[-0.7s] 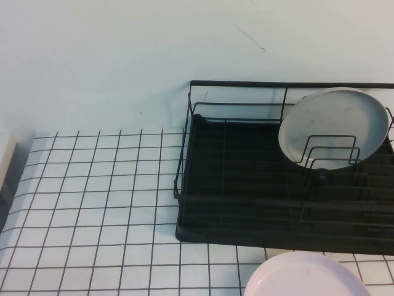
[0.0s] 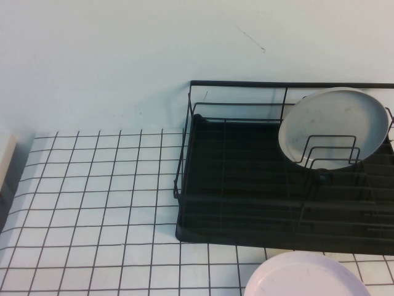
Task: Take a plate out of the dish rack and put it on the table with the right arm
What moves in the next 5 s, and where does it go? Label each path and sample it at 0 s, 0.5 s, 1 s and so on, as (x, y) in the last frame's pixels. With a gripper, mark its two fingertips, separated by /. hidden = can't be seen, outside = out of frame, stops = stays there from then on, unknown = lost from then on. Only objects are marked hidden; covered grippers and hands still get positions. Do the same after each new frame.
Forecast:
grey round plate: (334, 128) (334, 128) (334, 128) (334, 128) (334, 128) (334, 128) (334, 128) (334, 128) (338, 122) (352, 107) (381, 111)

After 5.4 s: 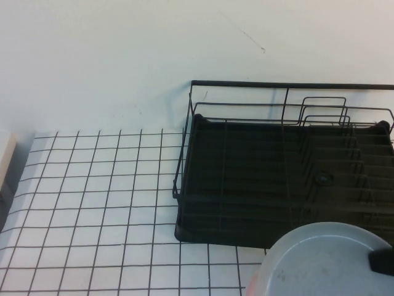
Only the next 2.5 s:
grey round plate: (331, 286) (308, 295) stops
right gripper: (369, 260)/(373, 264) (352, 264)/(371, 249) outside outside outside outside

